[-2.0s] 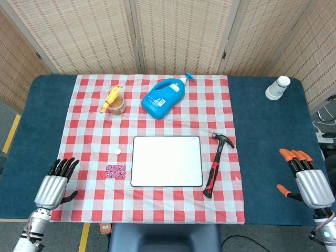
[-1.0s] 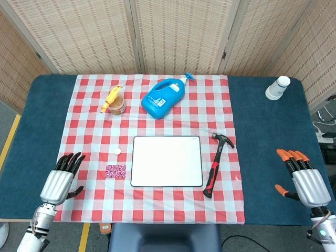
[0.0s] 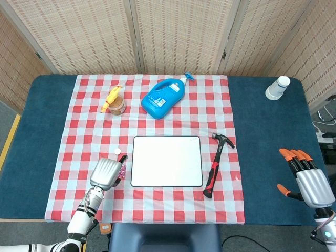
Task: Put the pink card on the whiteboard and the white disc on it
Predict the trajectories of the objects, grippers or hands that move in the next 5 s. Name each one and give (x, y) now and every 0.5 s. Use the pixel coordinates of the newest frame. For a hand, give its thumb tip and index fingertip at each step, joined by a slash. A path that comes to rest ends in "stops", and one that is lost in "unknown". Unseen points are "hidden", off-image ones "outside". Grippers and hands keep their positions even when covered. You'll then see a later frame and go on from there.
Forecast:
pink patterned card: (116, 171) (116, 171) (116, 171) (116, 171) (116, 171) (116, 171) (116, 172) (116, 172) (123, 167) (148, 163) (162, 163)
left robot hand: (120, 180)/(127, 156) (117, 182)/(121, 158) (115, 181)/(117, 159) (115, 182)/(117, 160) (115, 180)/(117, 160) (115, 180)/(117, 161) (116, 179)/(116, 161) (116, 179)/(116, 161) (122, 175)/(123, 157) (146, 171)/(148, 152) (161, 170)/(164, 152)
right robot hand: (278, 185)/(280, 149) (277, 185)/(279, 150) (277, 185)/(279, 150) (278, 185)/(280, 149) (278, 184)/(280, 149) (278, 184)/(281, 149) (278, 184)/(281, 149) (278, 184)/(281, 149) (278, 184)/(281, 149) (280, 183)/(284, 147) (284, 181)/(289, 144)

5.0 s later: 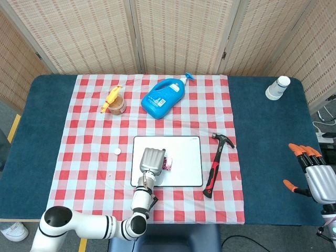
small white disc: (118, 151) (118, 151) hidden hidden (118, 151) (118, 151) (118, 151) (120, 151) (134, 152) (158, 159) (164, 162)
left robot hand: (161, 170)/(164, 152) (160, 167)/(165, 144) (133, 156)/(136, 135) (123, 157)/(124, 138) (119, 156)/(120, 139) (119, 156)/(119, 142) (118, 156)/(118, 146) (120, 156)/(120, 146) (133, 156)/(135, 147) (157, 163)/(160, 153) (163, 166)/(166, 157)
right robot hand: (284, 181)/(289, 144) (284, 180)/(288, 144) (280, 182)/(284, 145) (279, 181)/(282, 146) (278, 181)/(281, 145) (278, 181)/(281, 145) (278, 181)/(280, 145) (278, 181)/(281, 145) (279, 181)/(281, 145) (281, 181)/(285, 145) (283, 181)/(287, 144)

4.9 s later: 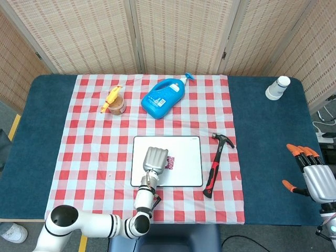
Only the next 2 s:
left robot hand: (163, 166)/(166, 157) (163, 165)/(166, 156) (162, 165)/(166, 148) (148, 158)/(150, 138) (106, 172)/(107, 146)
right robot hand: (282, 181)/(287, 144) (283, 180)/(287, 144) (284, 179)/(288, 143) (282, 180)/(287, 144) (277, 183)/(279, 148)

